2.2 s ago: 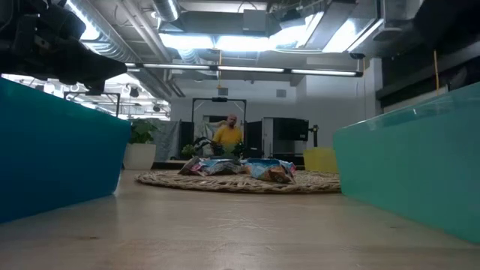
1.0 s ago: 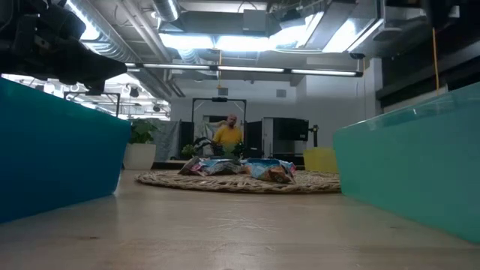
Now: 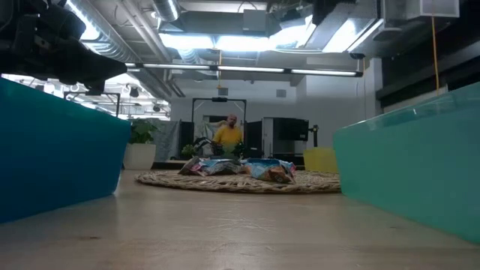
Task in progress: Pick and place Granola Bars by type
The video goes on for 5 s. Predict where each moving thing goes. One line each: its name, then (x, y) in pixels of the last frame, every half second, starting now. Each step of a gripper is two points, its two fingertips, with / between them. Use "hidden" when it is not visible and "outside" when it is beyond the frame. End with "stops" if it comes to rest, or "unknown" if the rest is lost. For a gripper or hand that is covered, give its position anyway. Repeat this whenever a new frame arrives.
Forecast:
blue and red granola bar: (269, 167) (269, 167) (269, 167) (269, 167) (269, 167) (269, 167) (269, 167) (269, 167) (267, 167) (269, 156) (274, 131)
blue and brown granola bar: (269, 173) (269, 173) (269, 173) (269, 173) (269, 173) (269, 173) (269, 173) (269, 173) (263, 173) (259, 173) (255, 173)
robot's right gripper: (327, 14)/(317, 26) (310, 33)/(303, 42) (288, 50)/(287, 56) (276, 84)/(277, 89) (272, 117)/(275, 120) (261, 127)/(266, 131) (258, 144)/(268, 149) (262, 166)/(271, 168) (264, 172)/(270, 173) (272, 172)/(275, 172) (275, 149)/(276, 150)

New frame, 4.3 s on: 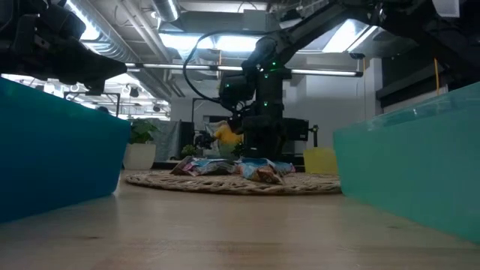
blue and red granola bar: (266, 167) (272, 141) (278, 115) (287, 87) (306, 55) (332, 23) (350, 4) hidden hidden hidden hidden
blue and brown granola bar: (260, 173) (257, 173) (253, 173) stops
robot's right gripper: (266, 173)/(269, 173) (276, 161)/(277, 162) (276, 126)/(277, 127) (289, 91)/(290, 93) (315, 62)/(315, 64) (335, 28)/(335, 32) outside outside outside outside outside

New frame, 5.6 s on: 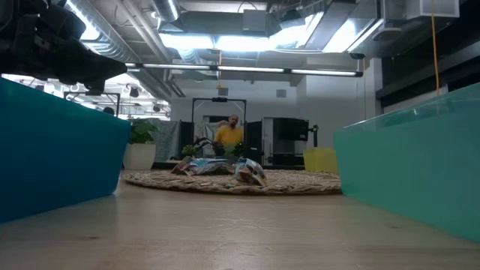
green plastic bin: (414, 163) (414, 163) (414, 163) (420, 163) (421, 163) (422, 163) (426, 163) stops
robot's right gripper: outside outside outside outside outside outside outside outside outside/(353, 21) (288, 27)/(275, 38) (265, 38)/(239, 42)

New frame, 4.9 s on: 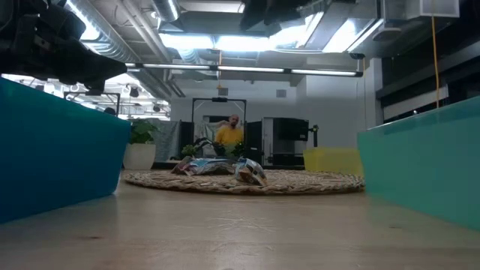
blue and brown granola bar: (251, 173) (251, 173) (250, 173) (248, 172) (246, 169) (244, 164) (237, 131) (237, 84) (267, 67) (285, 51) (306, 46)
silver and red granola bar: (215, 168) (215, 168) (215, 168) (217, 168) (220, 168) (224, 168) stops
round woven placemat: (244, 181) (244, 181) (244, 181) (246, 181) (249, 181) (253, 181) stops
robot's right gripper: (265, 24)/(244, 30) (248, 109)/(220, 103) (262, 158)/(235, 155) (253, 162)/(231, 160) (260, 178)/(250, 177) (254, 165)/(249, 165) (243, 135)/(240, 135) (241, 82)/(240, 84) (270, 66)/(270, 68) (288, 50)/(288, 52) (306, 45)/(307, 46)

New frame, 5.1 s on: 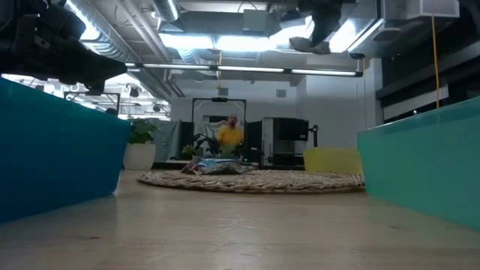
blue and brown granola bar: (310, 46) (354, 86) (359, 121) (359, 141) (359, 151) hidden hidden hidden hidden hidden hidden
robot's right gripper: (312, 47)/(313, 48) (356, 86)/(357, 87) (361, 128)/(363, 128) (364, 144)/(367, 144) (362, 157)/(365, 157) (359, 159)/(362, 160) (356, 153)/(364, 154) (346, 118)/(352, 121) (326, 79)/(330, 85) (303, 24)/(303, 37) outside/(273, 14)

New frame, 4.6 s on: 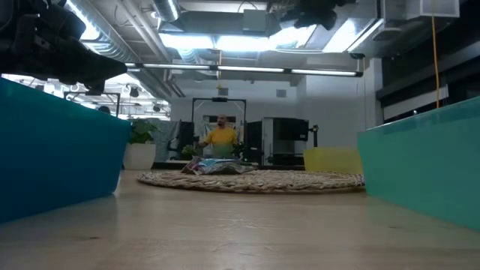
silver and red granola bar: (225, 168) (225, 168) (225, 168) (225, 168) (225, 168) (226, 169) (227, 168) (238, 142) (250, 99) hidden hidden
robot's right gripper: (297, 14)/(296, 28) outside/(267, 11) (247, 20)/(241, 38) (237, 95)/(231, 104) (225, 140)/(222, 143) (224, 169)/(222, 168) (226, 174)/(226, 173) (237, 150)/(237, 150) (247, 103)/(247, 104) (269, 61)/(270, 64) outside

